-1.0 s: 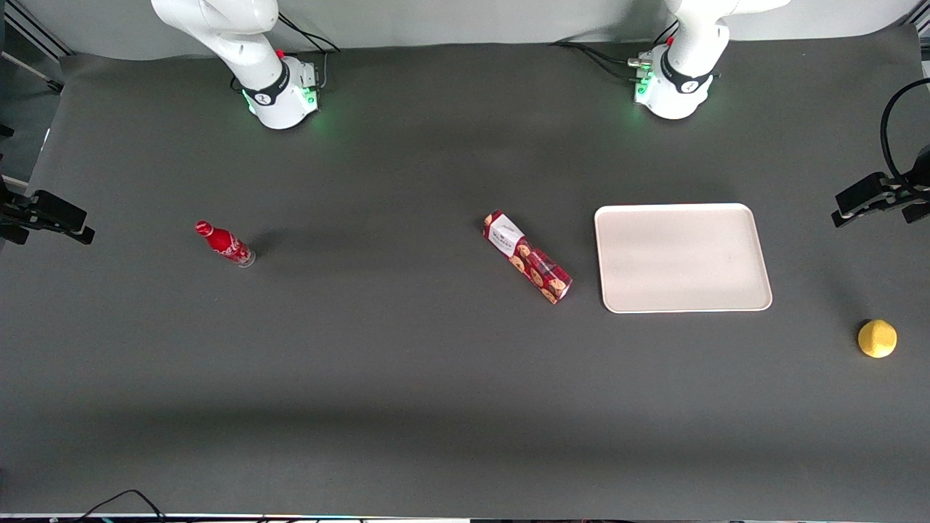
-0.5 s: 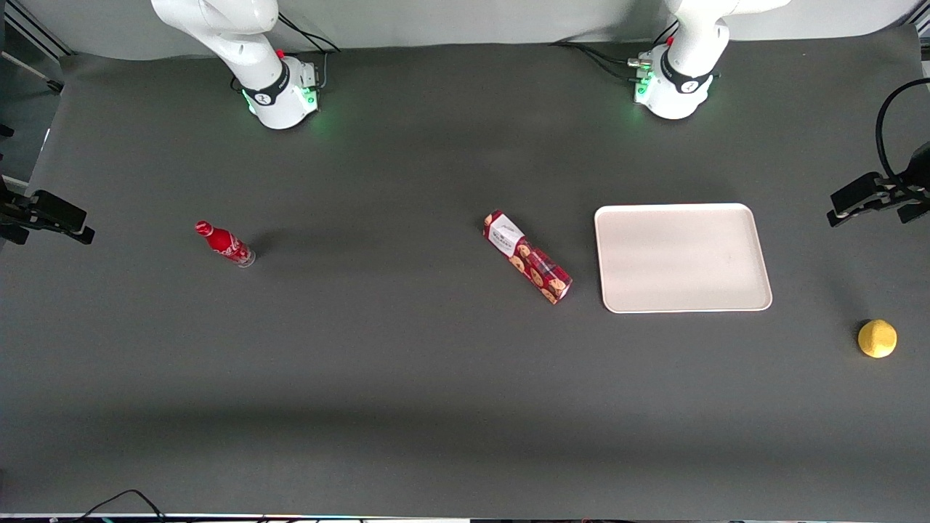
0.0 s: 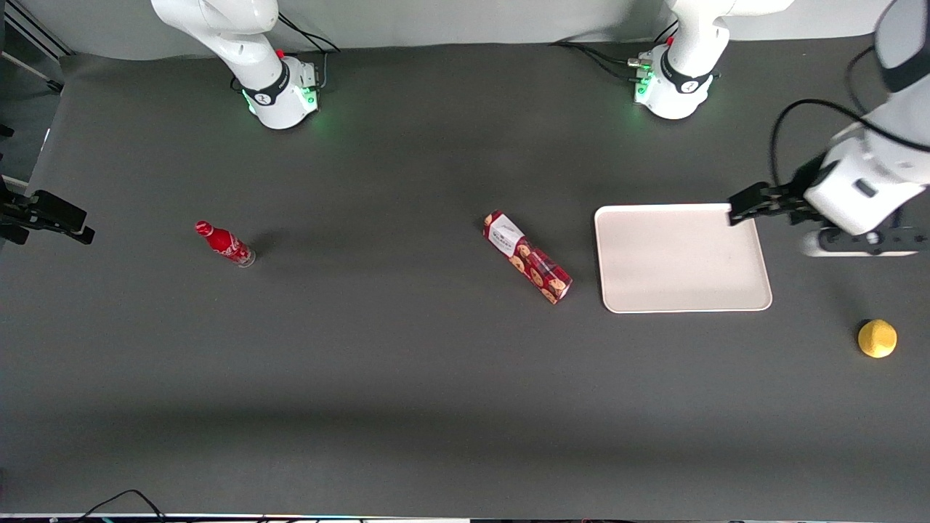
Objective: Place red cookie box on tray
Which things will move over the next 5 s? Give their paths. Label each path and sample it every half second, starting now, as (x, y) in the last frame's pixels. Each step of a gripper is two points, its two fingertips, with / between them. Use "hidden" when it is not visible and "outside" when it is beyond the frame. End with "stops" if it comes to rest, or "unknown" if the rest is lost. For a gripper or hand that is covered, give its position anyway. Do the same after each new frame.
red cookie box: (527, 257) (527, 257) (527, 257) (527, 257) (528, 257) (535, 262) (588, 271) (695, 270) (791, 281) (785, 272) (759, 253)
gripper: (730, 220)/(787, 219) (580, 230)/(626, 209) (528, 263)/(561, 237) (514, 265)/(541, 241) (518, 262)/(534, 248) (523, 262)/(527, 258) (571, 278)/(575, 276) (699, 268)/(705, 267) (786, 282)/(792, 282) (780, 271)/(785, 271) (752, 252)/(756, 252)

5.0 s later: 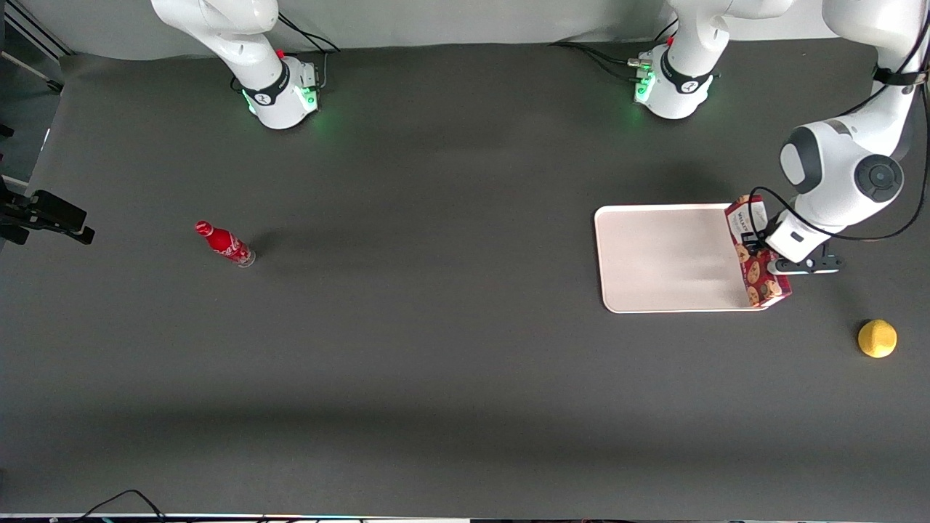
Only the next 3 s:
gripper: (750, 251)/(755, 251) (745, 246)/(749, 246) (734, 247)/(763, 245) (737, 251)/(777, 248) (764, 264)/(811, 264) (770, 252)/(827, 255) (797, 215)/(862, 217)

